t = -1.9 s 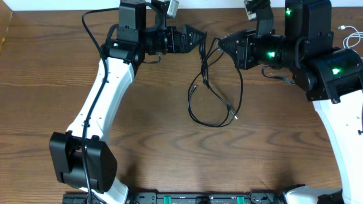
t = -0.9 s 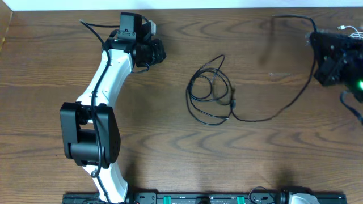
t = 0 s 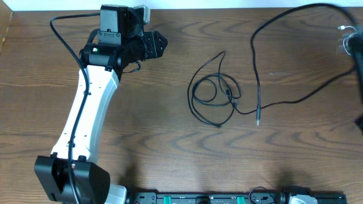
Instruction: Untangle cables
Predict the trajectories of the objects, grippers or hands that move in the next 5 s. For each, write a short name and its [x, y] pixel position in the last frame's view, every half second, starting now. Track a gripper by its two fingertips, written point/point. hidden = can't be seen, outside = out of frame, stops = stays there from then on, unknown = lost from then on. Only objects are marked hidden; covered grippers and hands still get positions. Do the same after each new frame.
short black cable: [303, 61] [271, 86] [252, 91] [242, 93] [232, 94] [229, 94] [221, 91] [215, 88] [213, 83] [222, 55] [303, 45]
robot's left gripper: [156, 43]/[166, 42] [155, 43]/[167, 42] [156, 45]/[170, 44] [182, 45]/[193, 45] [194, 42]/[197, 49] [210, 48]/[213, 54] [201, 53]/[202, 53] [196, 53]/[196, 53] [195, 54]/[196, 54] [193, 55]/[198, 56] [192, 55]/[199, 57]
robot's right gripper: [353, 35]/[353, 35] [290, 32]/[290, 32] [253, 43]/[253, 43] [221, 51]/[221, 51] [218, 49]/[218, 49] [218, 48]/[218, 48] [228, 47]/[242, 40] [217, 61]/[230, 56] [222, 50]/[222, 50] [243, 21]/[243, 21] outside

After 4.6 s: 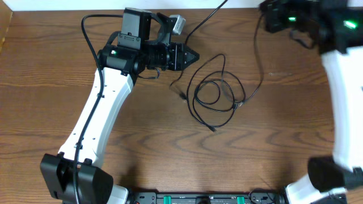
short black cable: [224, 48] [323, 44] hidden hidden [344, 97] stops
long coiled black cable: [216, 93] [216, 93] [216, 93] [216, 93] [216, 93] [216, 93] [216, 93] [214, 95] [212, 97] stops
robot's left gripper: [192, 55]/[198, 56] [192, 56]/[199, 57] [188, 57]/[195, 58] [187, 56]/[195, 57] [186, 56]/[194, 57] [186, 56]/[193, 56] [150, 61]/[158, 58] [128, 65]/[136, 61] stops
robot's right gripper: [263, 6]/[263, 6] outside outside outside outside outside [280, 29]/[301, 32] [208, 72]/[221, 68] [200, 80]/[210, 80] [190, 90]/[203, 93] [203, 90]/[203, 90]

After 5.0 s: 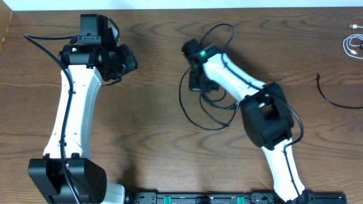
short black cable: [344, 97] [344, 97] [344, 106] [345, 112] [345, 112] [345, 112] [345, 112] hidden [345, 112] stops
long coiled black cable: [210, 97] [314, 52] [349, 85] [357, 106] [353, 101] [350, 96] [349, 95] hidden [349, 95] stops
robot's left gripper: [128, 67]/[136, 62] [128, 65]/[136, 61] [128, 65]/[136, 61] [128, 65]/[136, 61] [128, 65]/[136, 61] [128, 65]/[136, 61] [118, 52]/[133, 48] [106, 49]/[136, 41] stops
robot's right gripper: [203, 90]/[203, 90] [316, 30]/[316, 30] outside outside outside outside [319, 30]/[348, 36] [232, 46]/[261, 35] [241, 61]/[274, 55] [277, 66]/[319, 60] [284, 100]/[322, 97]

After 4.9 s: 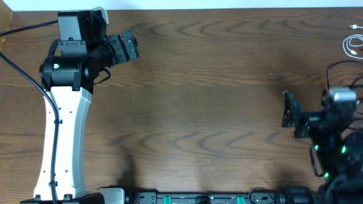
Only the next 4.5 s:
robot's left gripper: [106, 49]/[136, 41] [106, 49]/[136, 41] [106, 49]/[136, 41] [106, 49]/[136, 41] [106, 60]/[136, 52] [93, 93]/[126, 89] [100, 108]/[131, 106] [104, 116]/[134, 114] stops
robot's right gripper: [286, 94]/[325, 91] [273, 110]/[306, 107] [268, 114]/[299, 112] stops

